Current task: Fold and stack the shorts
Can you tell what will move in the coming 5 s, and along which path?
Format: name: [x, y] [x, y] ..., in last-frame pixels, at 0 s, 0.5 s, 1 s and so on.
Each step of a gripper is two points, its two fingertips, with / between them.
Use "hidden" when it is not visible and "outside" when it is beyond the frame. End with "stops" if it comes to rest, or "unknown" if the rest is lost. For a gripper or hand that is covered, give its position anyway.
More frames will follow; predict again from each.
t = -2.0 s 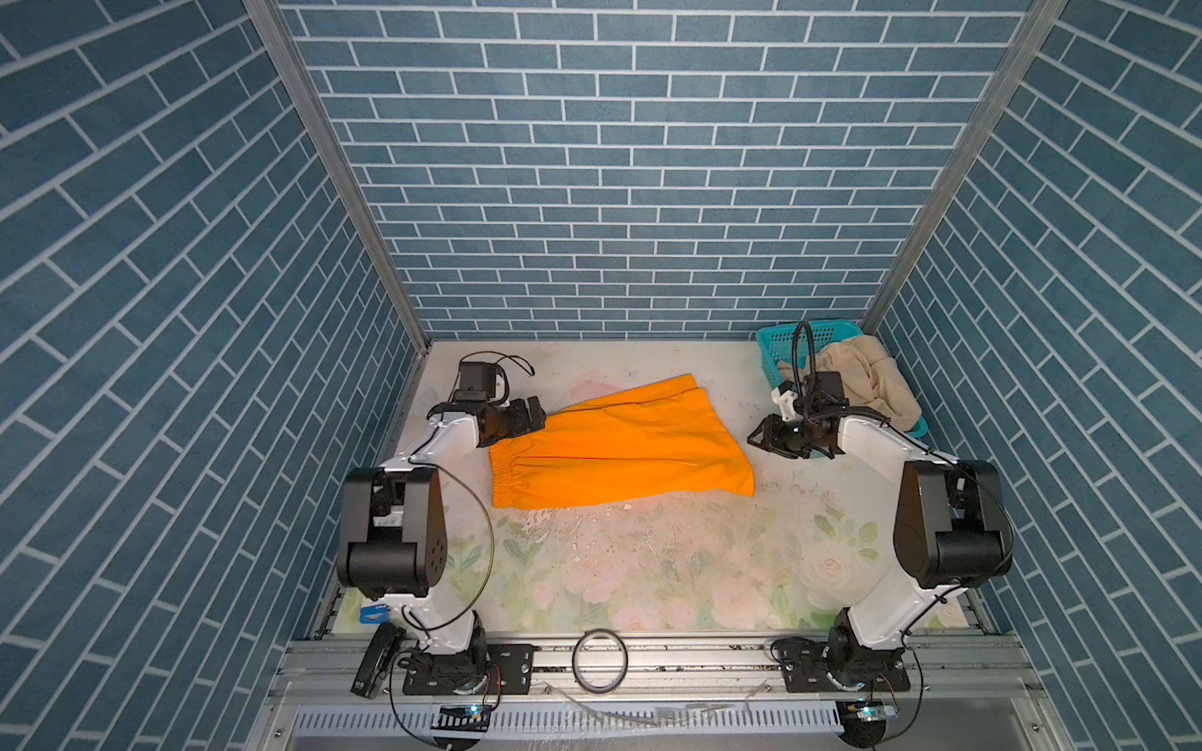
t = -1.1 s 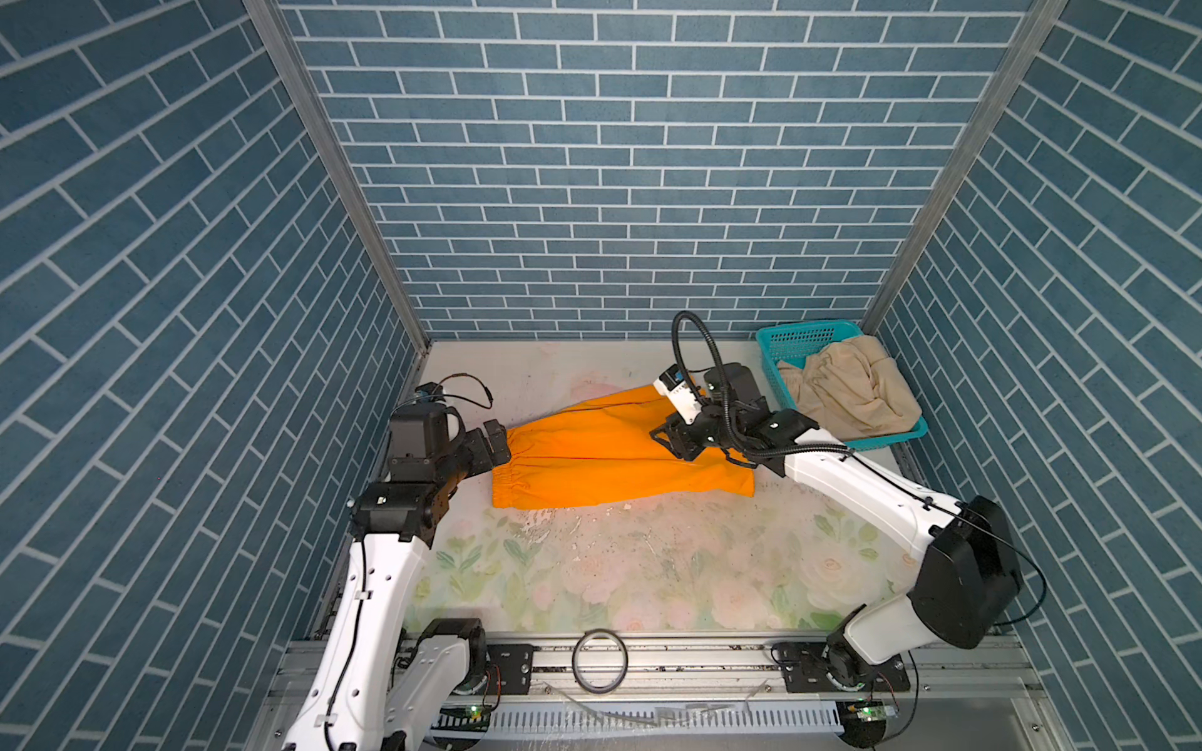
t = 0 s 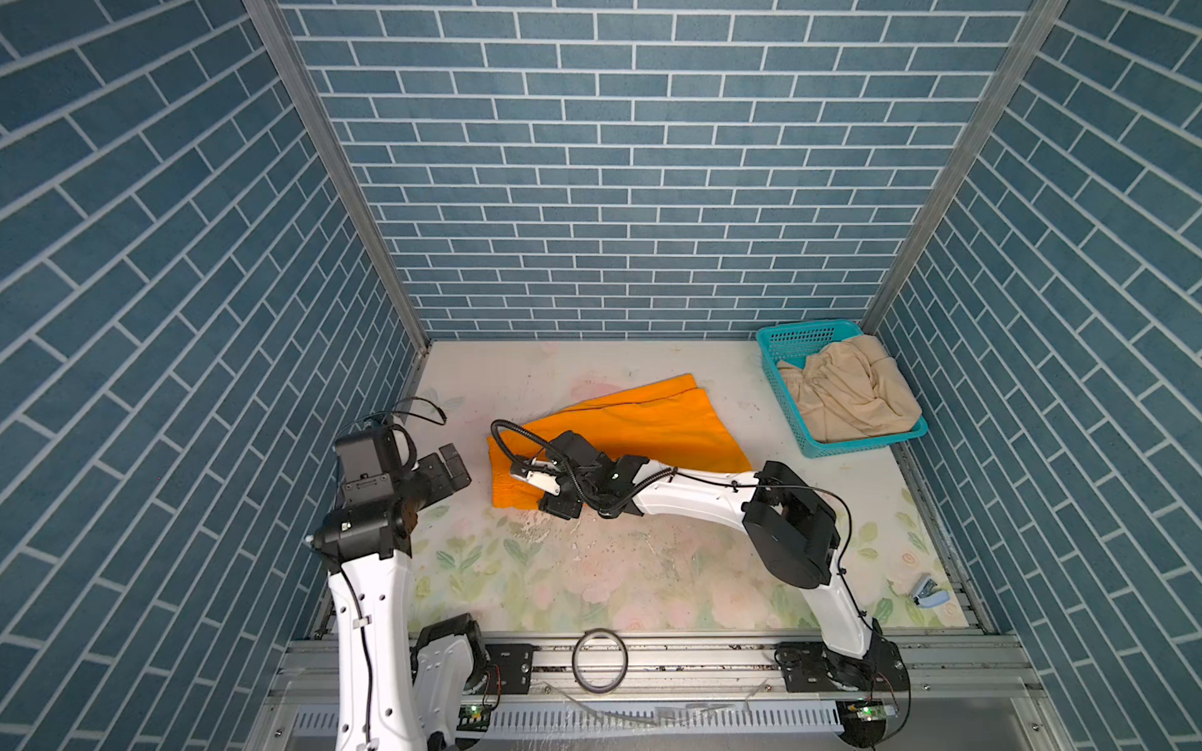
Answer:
robot's left gripper: [407, 485]/[460, 460] [405, 485]/[451, 454] [416, 482]/[458, 449] [450, 501]/[478, 463] [496, 494]/[521, 459] [521, 484]/[544, 455] [536, 464]/[540, 461] [522, 439]/[527, 437] [515, 433]/[521, 431] [510, 429]/[515, 428] [512, 421]/[517, 420]
robot's right gripper: [539, 502]/[549, 471] [513, 510]/[518, 477] [518, 490]/[518, 487] [537, 488]/[538, 486] [536, 489]/[537, 487] [535, 481]/[535, 479] [544, 488]/[554, 463] [631, 440]/[631, 439] [607, 506]/[607, 506] [609, 456]/[609, 456] [590, 434]/[590, 434]

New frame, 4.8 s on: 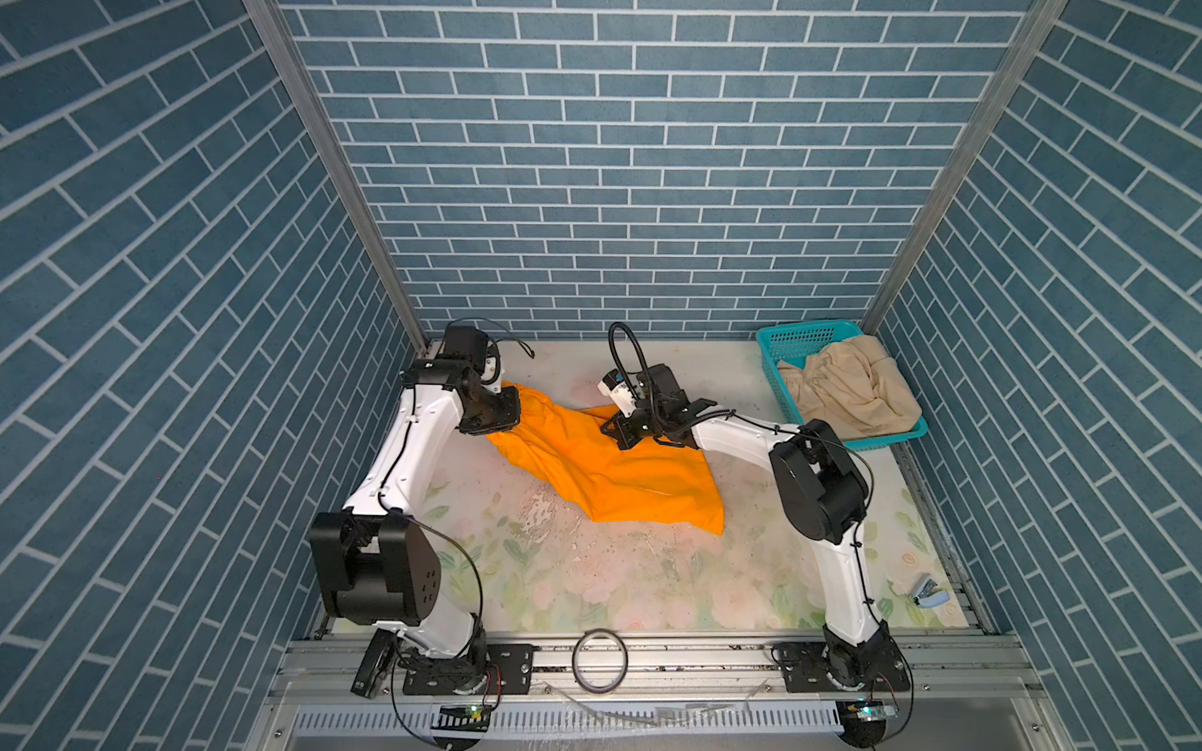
robot's left gripper: [511, 423]/[516, 422] [516, 418]/[522, 418] [507, 414]/[513, 414] [504, 409]/[510, 409] [504, 409]/[510, 409] [555, 401]/[560, 402] [607, 423]/[613, 425] [637, 438]/[653, 442] [611, 395]/[657, 407] [537, 463]/[582, 460] [549, 485]/[589, 480]
robot's right gripper: [601, 430]/[601, 430] [582, 428]/[582, 428] [598, 443]/[598, 443] [576, 501]/[576, 501] [564, 506]/[564, 506] [652, 509]/[652, 508] [655, 517]/[655, 517] [651, 520]/[658, 516] [673, 503]/[688, 495] [666, 468]/[687, 467] [655, 466]/[677, 469]

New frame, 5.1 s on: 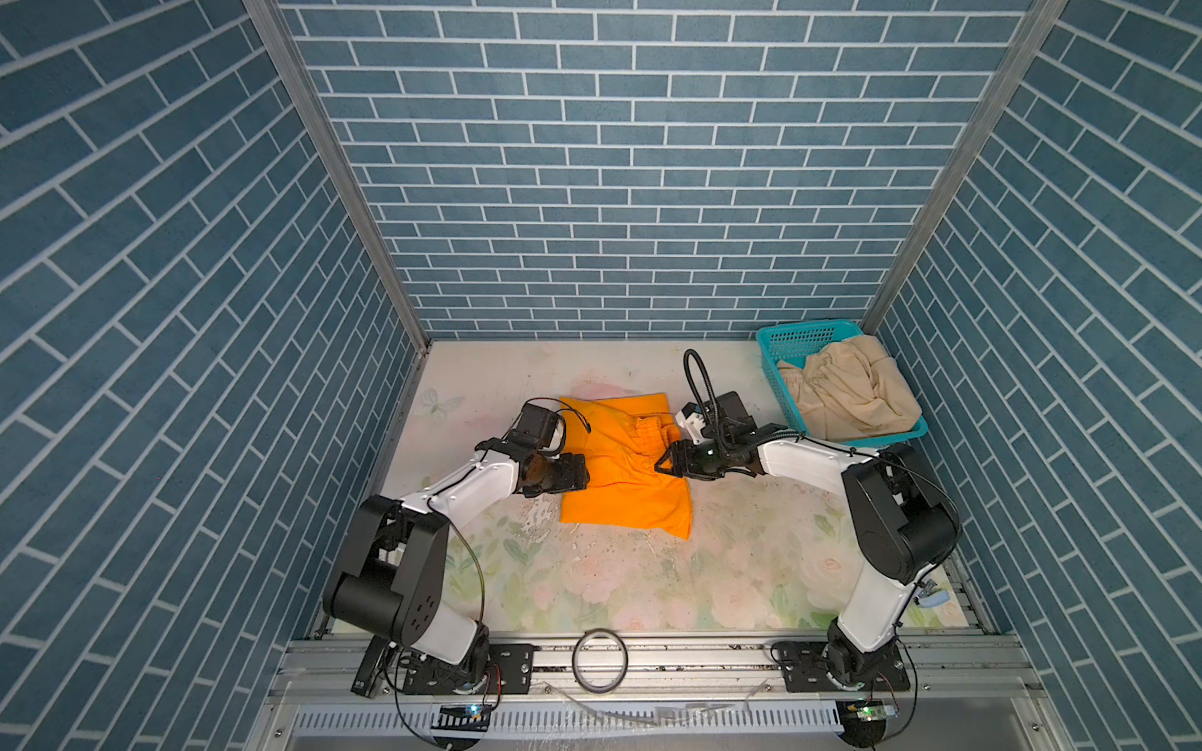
orange shorts: [625, 466] [625, 466] [625, 466] [625, 466] [625, 466] [625, 466] [625, 466] [625, 466] [625, 466] [615, 463] [565, 450]
robot's left gripper: [553, 484]/[588, 479] [569, 491]/[572, 491] [556, 493]/[582, 490] [551, 506]/[584, 501] [556, 517]/[579, 513] [565, 517]/[570, 516] [563, 520]/[563, 520] [546, 487]/[587, 482] [644, 474]/[690, 487] [632, 502]/[676, 517] [565, 484]/[607, 488]
robot's right gripper: [656, 468]/[675, 471] [661, 471]/[662, 471] [676, 471]/[694, 475] [662, 441]/[683, 438] [656, 434]/[677, 427] [655, 442]/[668, 437] [666, 426]/[666, 426] [676, 428]/[694, 424] [741, 443]/[768, 444] [750, 450]/[778, 453] [743, 452]/[770, 456]

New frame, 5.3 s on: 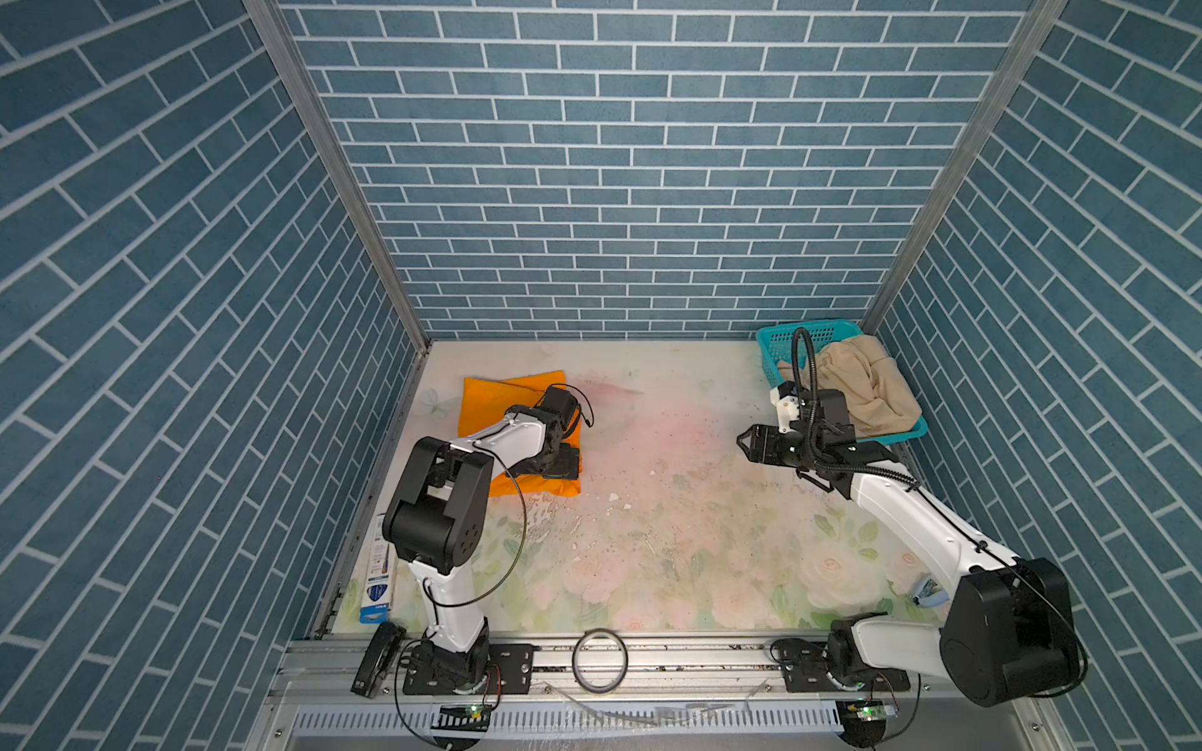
orange shorts: [520, 436] [520, 436] [501, 425] [486, 416] [473, 408] stops
beige drawstring shorts: [849, 391] [849, 391] [849, 391] [849, 391] [849, 391] [849, 391] [848, 392] [839, 377] [797, 340] [718, 354] [687, 443]
robot's left gripper: [522, 471]/[566, 474] [536, 451]/[580, 453] [519, 460]/[562, 465] [484, 426]/[525, 433] [474, 410]/[517, 419] [501, 391]/[548, 391] [529, 406]/[571, 404] [528, 405]/[569, 403] [527, 406]/[569, 405] [515, 404]/[560, 403] [508, 410]/[555, 409]
robot's right gripper: [739, 440]/[765, 444] [739, 424]/[765, 428] [779, 394]/[807, 401] [798, 394]/[828, 403] [836, 376]/[869, 384] [834, 389]/[866, 389] [837, 405]/[850, 405] [840, 371]/[841, 371] [814, 295]/[814, 295] [717, 296]/[717, 296] [647, 404]/[648, 404]

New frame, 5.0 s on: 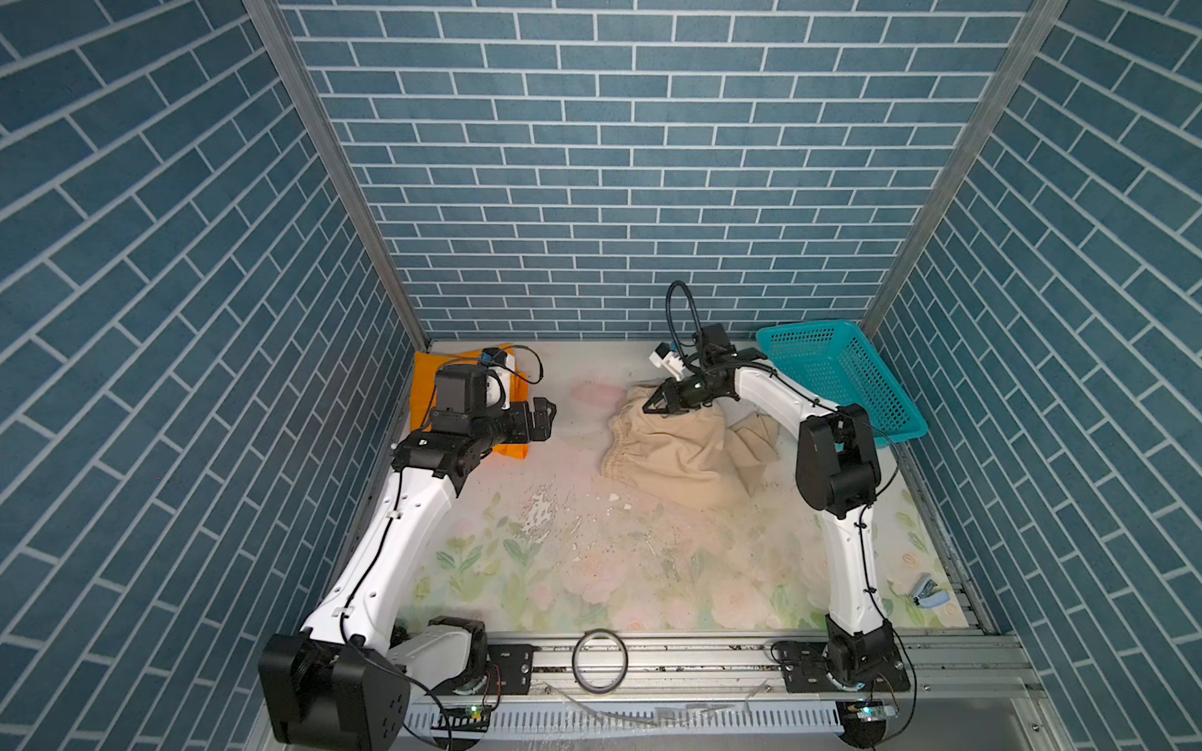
beige drawstring shorts: [686, 449] [686, 449] [686, 447] [686, 447] [686, 446] [687, 445] [654, 444] [603, 443] [605, 459] [607, 471] [608, 470]
robot's left gripper: [508, 410]/[555, 409] [490, 426]/[536, 415] [468, 437]/[513, 419] [464, 444]/[506, 422] [467, 445]/[508, 422] [469, 446]/[510, 424] [463, 440]/[507, 422] [457, 431]/[503, 415] [535, 435]/[580, 443] [556, 428]/[597, 443] [581, 453]/[615, 473]
robot's right gripper: [644, 409]/[647, 409] [633, 402]/[653, 384] [600, 479]/[612, 451] [605, 476]/[613, 450] [610, 479]/[616, 458] [613, 483]/[619, 460] [613, 458]/[613, 456] [578, 382]/[579, 381] [667, 399]/[668, 399] stops

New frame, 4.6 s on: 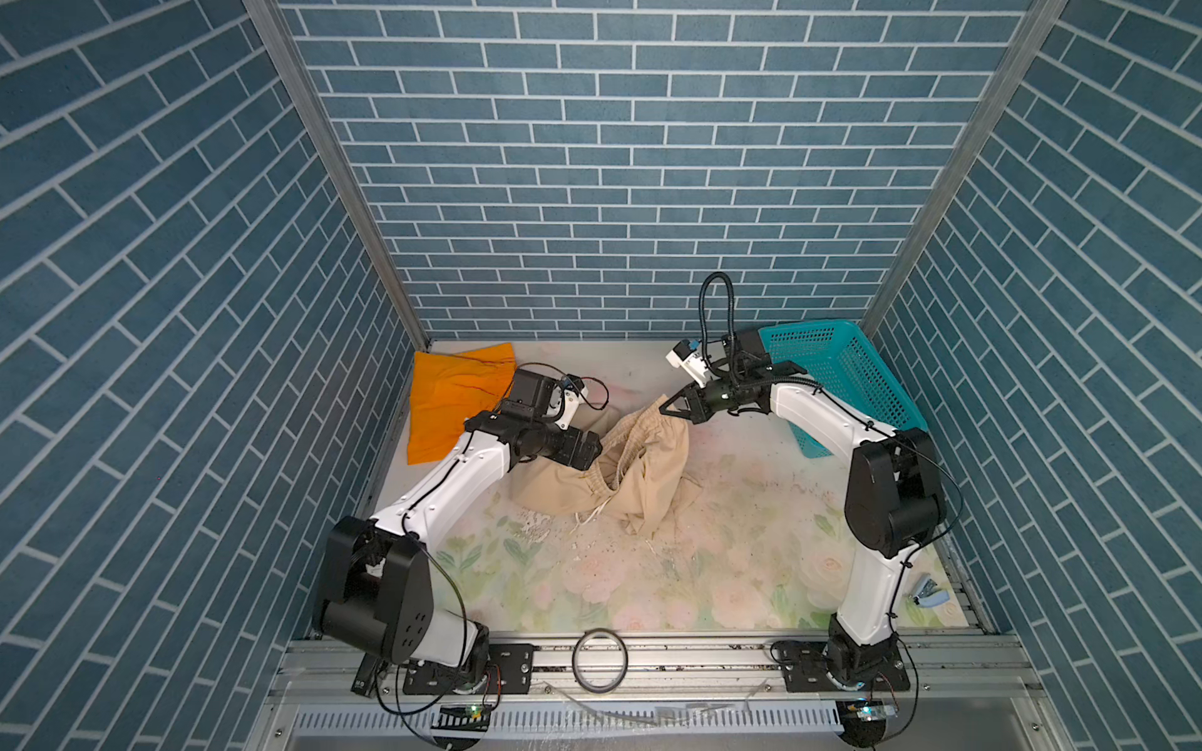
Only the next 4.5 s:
beige drawstring shorts: [607, 471] [608, 469] [607, 469] [613, 438] [613, 415] [615, 447] [618, 491] [620, 510] stops
robot's left gripper: [562, 435]/[601, 451] [583, 459]/[616, 478] [591, 457]/[595, 458] [567, 389]/[569, 389] [505, 332]/[507, 333] [533, 376]/[535, 377] [541, 424]/[543, 424] [537, 452]/[539, 452] [529, 453]/[531, 453] [522, 457]/[534, 457]
robot's right gripper: [662, 410]/[663, 409] [666, 408]/[666, 408] [667, 413]/[668, 413] [673, 388]/[674, 387] [707, 326]/[707, 324] [682, 358]/[682, 358] [657, 413]/[665, 408] [620, 410]/[633, 393] [615, 440]/[626, 424] [609, 442]/[609, 442]

